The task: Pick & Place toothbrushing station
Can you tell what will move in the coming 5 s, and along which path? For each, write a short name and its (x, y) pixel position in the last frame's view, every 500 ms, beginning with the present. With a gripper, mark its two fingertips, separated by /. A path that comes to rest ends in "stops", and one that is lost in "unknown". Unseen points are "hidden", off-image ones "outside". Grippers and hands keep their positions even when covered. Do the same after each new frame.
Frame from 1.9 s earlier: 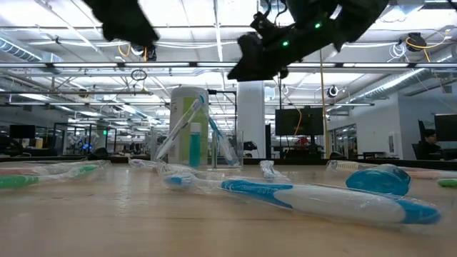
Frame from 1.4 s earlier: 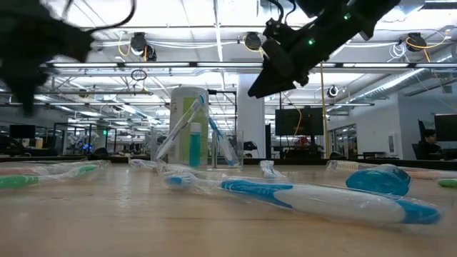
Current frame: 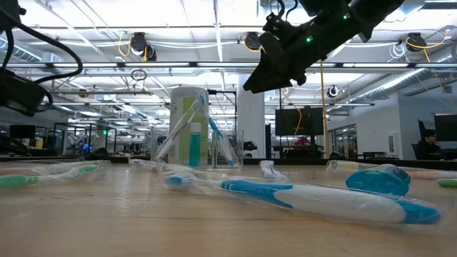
wrapped orange toothbrush: (25, 171) (68, 117) (111, 63) (165, 41) (191, 33) (199, 29) (206, 23) (211, 17) (214, 15) (215, 18) (214, 26)
robot's left gripper: outside outside (94, 77)/(93, 76) (180, 45)/(180, 45) (188, 31)/(189, 30) (214, 29)/(214, 26) (215, 27)/(215, 23) (214, 20)/(215, 16) (216, 20)/(216, 15) (217, 25)/(217, 17) (218, 37)/(217, 25)
robot's right gripper: (247, 88)/(254, 90) (247, 88)/(253, 89) (234, 51)/(230, 51) (235, 32)/(226, 16) (220, 25)/(218, 5) (217, 49)/(214, 29) (216, 44)/(213, 23) (213, 27)/(213, 9) (214, 25)/(213, 24) (214, 26)/(214, 26) (215, 36)/(215, 36)

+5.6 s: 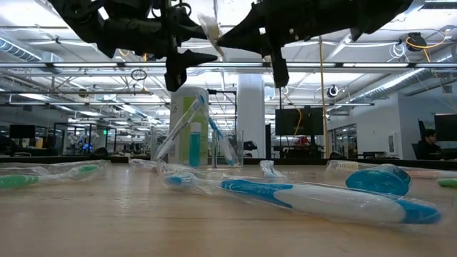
wrapped orange toothbrush: (213, 35) (240, 42) (245, 43) (235, 47) (224, 51) (217, 54) (191, 64) (172, 86) (173, 106) (180, 119) (181, 124)
small blue mouthwash bottle: (195, 145) (195, 145) (195, 145) (195, 145) (195, 145) (195, 145) (195, 145) (197, 145) (203, 145) (212, 146) (208, 146)
clear plastic organizer: (198, 149) (198, 149) (198, 149) (198, 149) (198, 149) (198, 149) (198, 149) (200, 149) (204, 149) stops
wrapped purple toothbrush: (178, 130) (178, 130) (178, 130) (178, 130) (178, 130) (178, 130) (178, 130) (180, 130) (184, 130) (188, 130) (184, 130)
robot's left gripper: (216, 58)/(216, 39) (215, 54)/(212, 38) (218, 64)/(217, 61) (225, 33)/(225, 27) (225, 33)/(225, 28) (224, 34)/(225, 34) (202, 44)/(203, 43) (176, 73)/(176, 73) (186, 61)/(187, 60) (192, 99)/(193, 99) (186, 109)/(190, 108)
robot's right gripper: (221, 45)/(221, 45) (246, 46)/(246, 46) (245, 37)/(245, 37) (232, 44)/(232, 44) (223, 40)/(223, 40) (223, 41)/(224, 42) (241, 54)/(243, 57) (253, 47)/(255, 50) stops

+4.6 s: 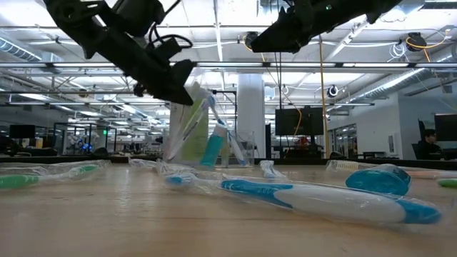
robot's left gripper: (191, 103)/(192, 103) (184, 111)/(188, 110) (182, 113)/(187, 113) (184, 113)/(189, 113) (179, 97)/(187, 97) (188, 69)/(192, 64) (196, 105)/(199, 103) (149, 145)/(160, 141) (146, 148)/(158, 143) (151, 146)/(158, 140) (56, 96)/(58, 82)
robot's right gripper: (252, 46)/(254, 49) (252, 46)/(254, 50) (252, 46)/(254, 49) (252, 43)/(253, 48) (255, 53)/(258, 56) (254, 86)/(258, 87) (250, 95)/(253, 97) (269, 123)/(273, 126) (274, 128)/(280, 133) (277, 130)/(280, 137) (276, 126)/(277, 132)

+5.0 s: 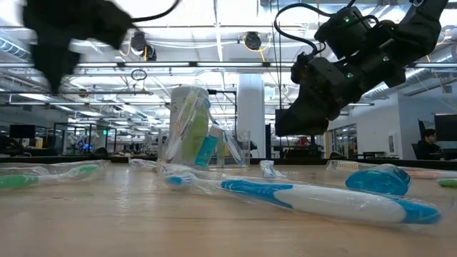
small blue mouthwash bottle: hidden hidden hidden hidden hidden hidden (211, 105) (207, 118) (203, 131) (201, 137) (200, 142)
robot's left gripper: (56, 96)/(58, 82) outside outside outside (71, 112)/(78, 104) (194, 46)/(201, 43) (214, 91)/(221, 91) (208, 103)/(214, 104) (210, 116)/(216, 117) (206, 120)/(218, 122) (214, 100)/(226, 100)
robot's right gripper: (276, 126)/(277, 132) (274, 125)/(275, 129) (268, 117)/(269, 121) (268, 117)/(269, 121) (267, 115)/(268, 120) (267, 115)/(268, 119) (268, 118)/(269, 122) stops

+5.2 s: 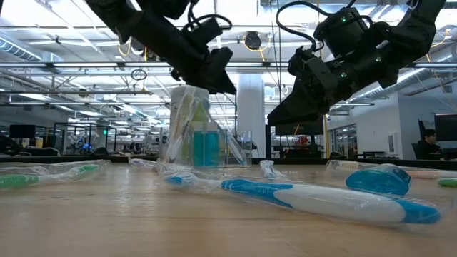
wrapped blue toothbrush: (272, 172) (272, 172) (272, 172) (266, 173) (264, 173) (265, 153) (232, 82) (232, 104) (233, 122) (233, 130) (233, 129)
robot's left gripper: (224, 91)/(235, 92) (219, 68)/(229, 66) (163, 44)/(170, 34) (154, 41)/(161, 33) (155, 40)/(161, 34) (155, 40)/(161, 34) (156, 40)/(161, 34) (157, 39)/(163, 34) (157, 39)/(162, 34) (158, 45)/(164, 39) (156, 60)/(162, 47)
robot's right gripper: (269, 118)/(270, 123) (270, 118)/(270, 123) (270, 121)/(274, 127) (266, 156)/(272, 162) (253, 169)/(257, 172) (243, 153)/(244, 154) (239, 54)/(239, 54) (233, 87)/(234, 87) (232, 120)/(232, 120) (230, 116)/(233, 114) (237, 93)/(243, 89)

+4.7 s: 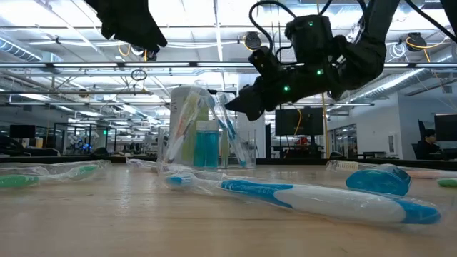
wrapped green toothbrush: (44, 176) (44, 176) (44, 176) (41, 176) (68, 129) (163, 63) (183, 94) (175, 120) (173, 128) stops
robot's left gripper: (160, 51)/(167, 45) (133, 85)/(139, 67) (43, 165)/(61, 162) (48, 186)/(58, 188) (112, 134)/(113, 133) (181, 32)/(182, 31) (194, 69)/(196, 69) (181, 89)/(183, 89) (179, 108)/(182, 108) (181, 111)/(183, 111) (179, 95)/(188, 92)
robot's right gripper: (229, 107)/(234, 104) (244, 75)/(250, 73) (252, 72)/(257, 70) (253, 74)/(258, 73) (254, 76)/(259, 75) (253, 76)/(259, 75) (254, 76)/(259, 76) (254, 78)/(260, 78) (254, 78)/(260, 78) (254, 78)/(260, 78) (255, 83)/(259, 83)

